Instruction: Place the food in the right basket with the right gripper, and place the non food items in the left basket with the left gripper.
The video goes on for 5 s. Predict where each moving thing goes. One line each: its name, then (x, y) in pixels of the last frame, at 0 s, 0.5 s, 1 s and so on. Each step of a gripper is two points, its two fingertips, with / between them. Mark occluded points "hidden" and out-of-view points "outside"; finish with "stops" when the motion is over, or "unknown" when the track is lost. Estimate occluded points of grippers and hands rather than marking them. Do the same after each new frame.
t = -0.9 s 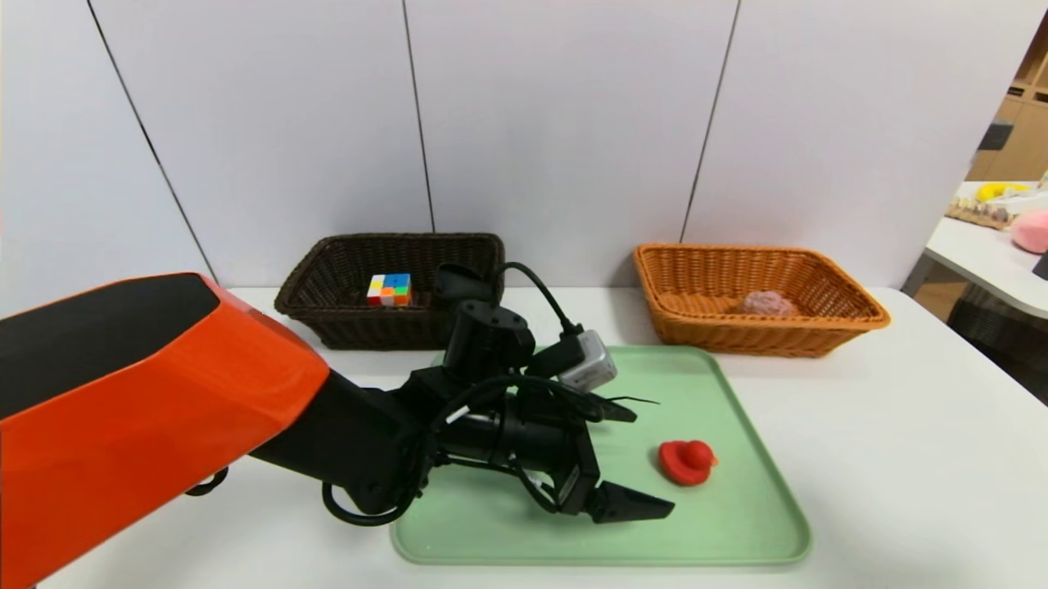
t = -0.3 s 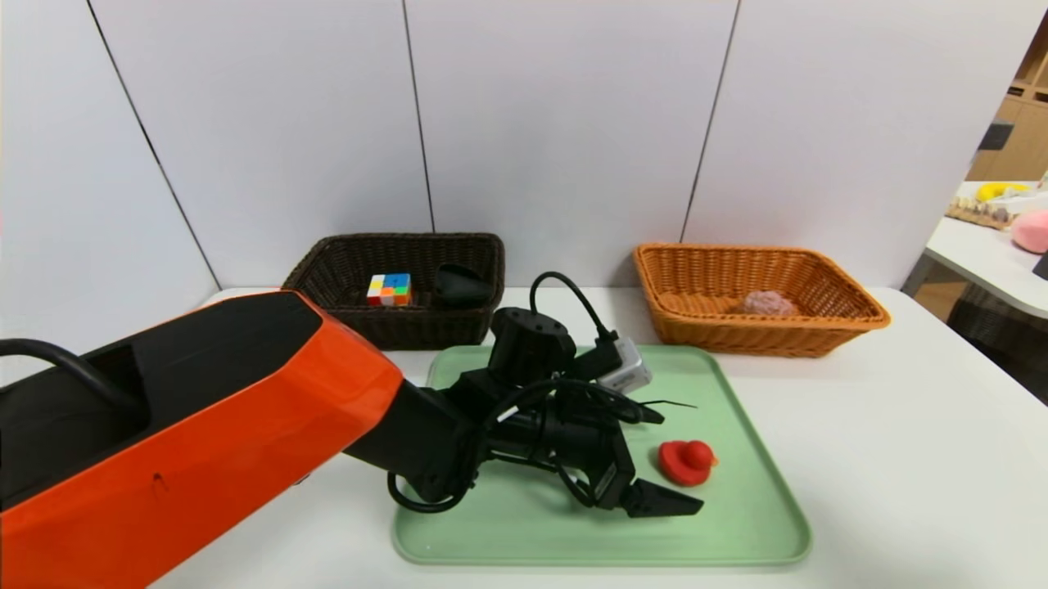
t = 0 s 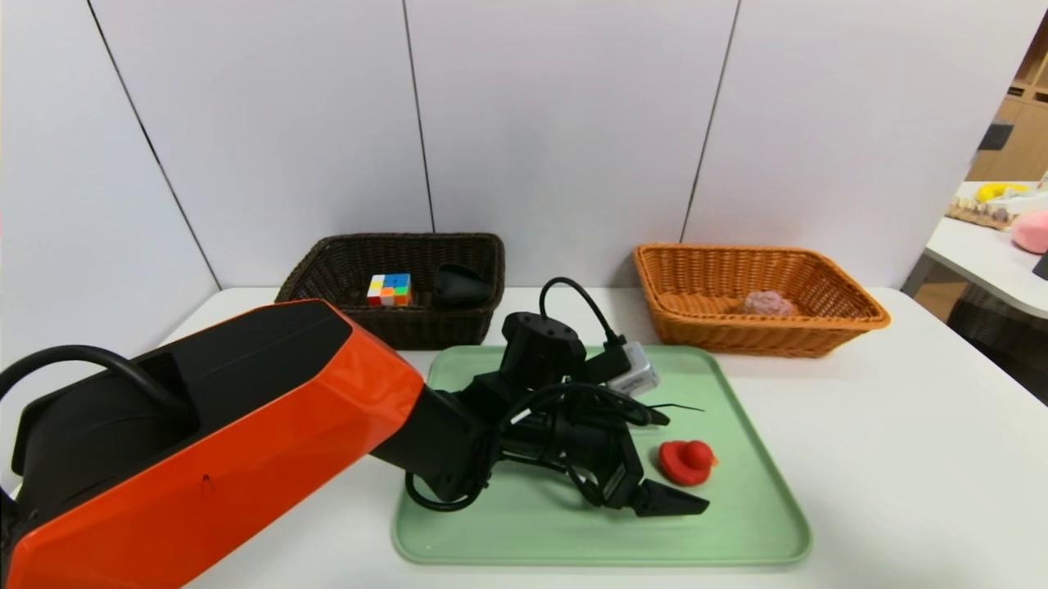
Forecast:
red toy duck: (686, 461) (686, 461) (686, 460) (684, 438) (677, 378) (619, 256) (444, 157) (378, 195) (370, 222) (361, 249) (360, 264)
left gripper: (709, 504)/(670, 420) (718, 508)/(680, 424) (713, 494)/(686, 434) (705, 461)/(686, 423) (698, 400)/(681, 368) (639, 276)/(627, 259) (465, 168)/(459, 162) (397, 205)/(393, 200) (388, 231)/(385, 224) (380, 258)/(377, 249) (377, 271)/(375, 262)

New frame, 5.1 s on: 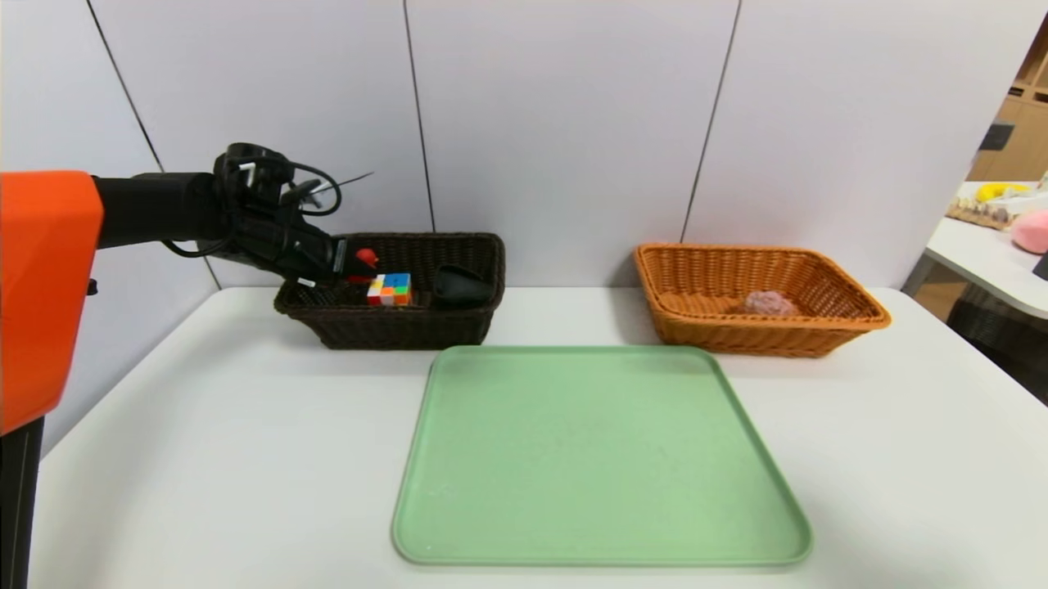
left gripper: (377, 273)/(375, 263) (369, 273)/(381, 246) (351, 239)/(359, 224) (334, 214)/(337, 209) outside outside outside outside outside outside outside

